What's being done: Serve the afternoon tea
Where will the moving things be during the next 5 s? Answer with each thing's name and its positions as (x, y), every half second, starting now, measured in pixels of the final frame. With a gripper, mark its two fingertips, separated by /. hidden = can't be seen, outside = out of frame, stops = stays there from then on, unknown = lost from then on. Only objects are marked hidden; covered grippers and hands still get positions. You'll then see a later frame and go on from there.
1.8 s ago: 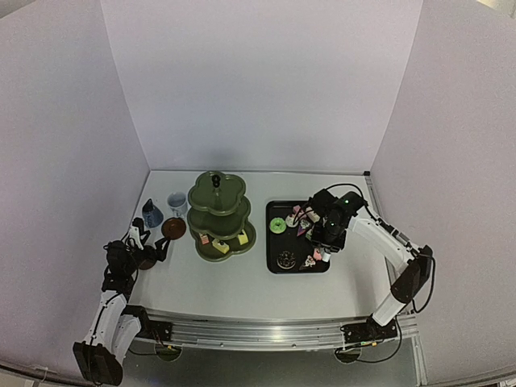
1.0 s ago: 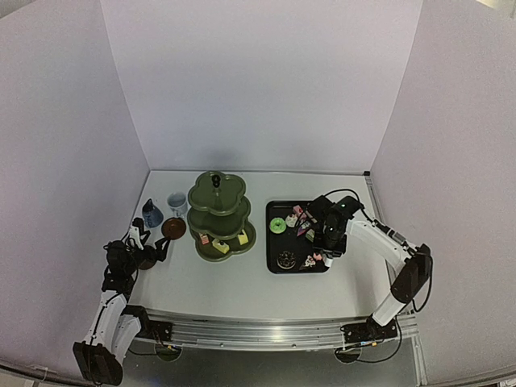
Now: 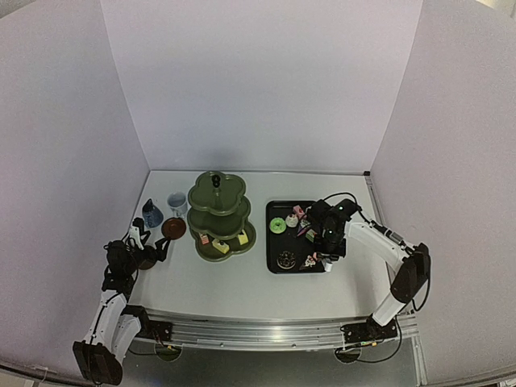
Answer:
white-handled metal tongs: (323, 262) (317, 241) (310, 224) (293, 214) (283, 216) (272, 219) (265, 221) (263, 223) (260, 224) (260, 225) (270, 226)
round pink cupcake: (317, 256) (306, 232) (293, 214) (277, 202) hidden hidden hidden hidden hidden hidden hidden
round white cupcake: (292, 221) (292, 221) (292, 221) (282, 213) hidden hidden hidden hidden hidden hidden hidden
right gripper: (319, 260)/(327, 257) (314, 242)/(320, 238) (307, 226)/(313, 221) (291, 215)/(297, 210) (281, 218)/(286, 213) (271, 221)/(276, 216) (264, 224)/(269, 218) (261, 226)/(267, 219) (259, 227)/(264, 220) (258, 229)/(265, 220) (268, 230)/(275, 221)

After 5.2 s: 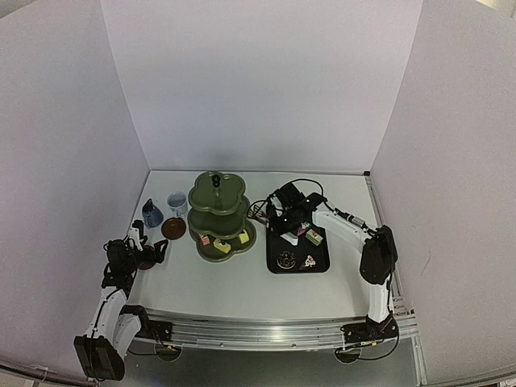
white-handled metal tongs: (273, 226) (288, 229) (307, 234) (308, 246) (313, 246) (325, 238) (329, 242) (331, 244) (331, 246) (333, 240) (321, 238)
green rectangular cake: (314, 237) hidden hidden hidden hidden (314, 237) (314, 237) (314, 237) (314, 237) (316, 227) (302, 222)
left gripper: (147, 236)/(168, 240) (147, 235)/(168, 240) (147, 233)/(168, 240) (148, 233)/(168, 239) (149, 233)/(169, 239) (149, 233)/(169, 239) (149, 233)/(169, 239) (149, 233)/(169, 239) (149, 233)/(169, 239) (150, 235)/(170, 242) (161, 233)/(175, 248)
right gripper: (271, 230)/(278, 222) (285, 232)/(294, 226) (302, 236)/(312, 232) (302, 244)/(313, 243) (307, 245)/(318, 243) (321, 241)/(330, 235) (326, 245)/(333, 237) (328, 247)/(335, 240) (329, 248)/(334, 242) (331, 243)/(336, 238) (319, 241)/(325, 236)

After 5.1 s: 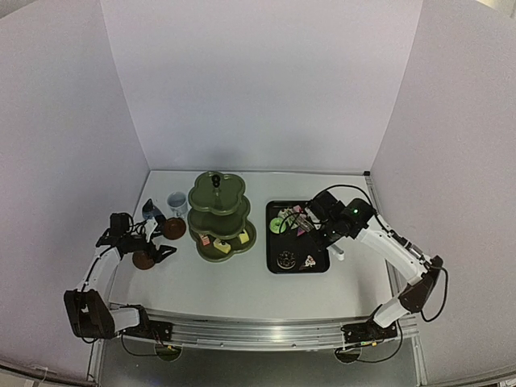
white-handled metal tongs: (318, 238) (279, 252) (242, 268) (233, 267) (228, 265) (226, 264) (224, 262) (223, 260) (221, 259) (223, 261) (224, 263)
green rectangular cake: (298, 221) (250, 233) (210, 253) (209, 250) (207, 247) (206, 244) hidden hidden hidden hidden hidden
left gripper: (164, 232)/(177, 249) (164, 223)/(177, 242) (164, 233)/(177, 249) (163, 239)/(177, 257) (162, 240)/(177, 258) stops
right gripper: (316, 241)/(322, 236) (279, 255)/(284, 250) (240, 270)/(244, 264) (232, 269)/(237, 264) (226, 267)/(231, 263) (224, 266)/(230, 261) (222, 264)/(228, 259) (220, 262)/(226, 257) (219, 261)/(224, 256) (220, 263)/(226, 258) (221, 265)/(228, 259)

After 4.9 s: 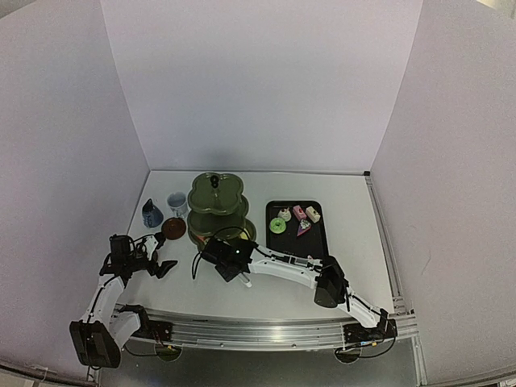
white-handled metal tongs: (224, 263) (224, 263) (227, 264) (234, 266) (240, 268) (245, 269) (248, 269) stops
left gripper: (164, 244)/(177, 261) (164, 244)/(177, 261) (163, 235)/(176, 254) (160, 213)/(172, 236) (160, 189)/(169, 215) (181, 159)/(190, 184) (197, 165)/(203, 183) (212, 171)/(216, 182) (216, 176)/(219, 181) stops
right gripper: (221, 265)/(228, 259) (221, 266)/(229, 258) (224, 267)/(232, 259) (230, 269)/(238, 261) (237, 272)/(244, 264) (242, 272)/(249, 264) (244, 272)/(252, 264) stops

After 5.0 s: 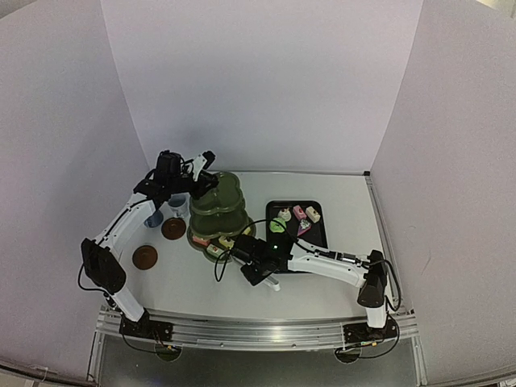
white-handled metal tongs: (252, 269) (253, 269) (255, 268) (256, 268) (257, 268) (257, 268) (259, 268) (259, 268) (259, 268) (261, 268) (264, 267)
green rectangular cake: (215, 252) (227, 249) (232, 244) (235, 243) (235, 243) (235, 243) (235, 243) (235, 243) (235, 243) (240, 237) (246, 230)
pink layered cake: (201, 240) (208, 244) (210, 246) (214, 247) (214, 248) (214, 248) (214, 248) (214, 248) (214, 248) (222, 246) (231, 244)
yellow cake with dark topping: (227, 242) (233, 238) (234, 230) (236, 231) (236, 231) (236, 231) (236, 231) (236, 231) (236, 231) hidden hidden
left gripper: (213, 176)/(218, 181) (214, 176)/(221, 179) (206, 176)/(213, 177) (204, 178)/(212, 179) (200, 173)/(221, 173) (195, 168)/(212, 183) (208, 169)/(215, 191) (210, 171)/(215, 188) (210, 174)/(214, 183) (210, 175)/(215, 181) (209, 175)/(216, 179)
right gripper: (248, 272)/(256, 264) (250, 271)/(257, 263) (251, 271)/(259, 263) (253, 271)/(260, 263) (254, 271)/(261, 263) (254, 271)/(261, 263) (255, 270)/(263, 262) (256, 270)/(263, 262) (256, 270)/(263, 262) (257, 270)/(265, 262) (260, 269)/(268, 261)

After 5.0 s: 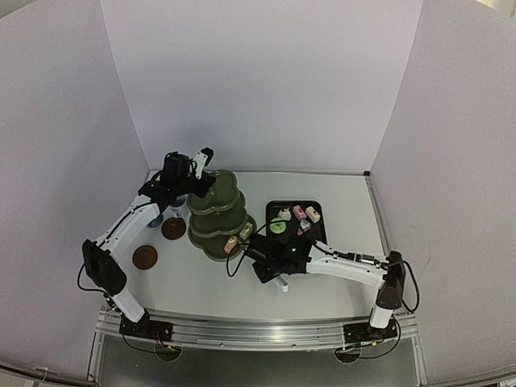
white-handled metal tongs: (263, 268) (276, 257) (293, 249) (303, 245) (301, 246) (299, 248) (295, 244) stops
left gripper: (210, 175)/(216, 179) (206, 173)/(214, 176) (196, 167)/(214, 168) (174, 165)/(198, 167) (138, 206)/(160, 208) (134, 237)/(155, 238) stops
right gripper: (259, 270)/(267, 262) (271, 259)/(281, 253) (288, 251)/(299, 247) (297, 246)/(308, 243) (295, 247)/(307, 244) (293, 249)/(305, 247) (289, 244)/(301, 243) (288, 241)/(299, 239) stops

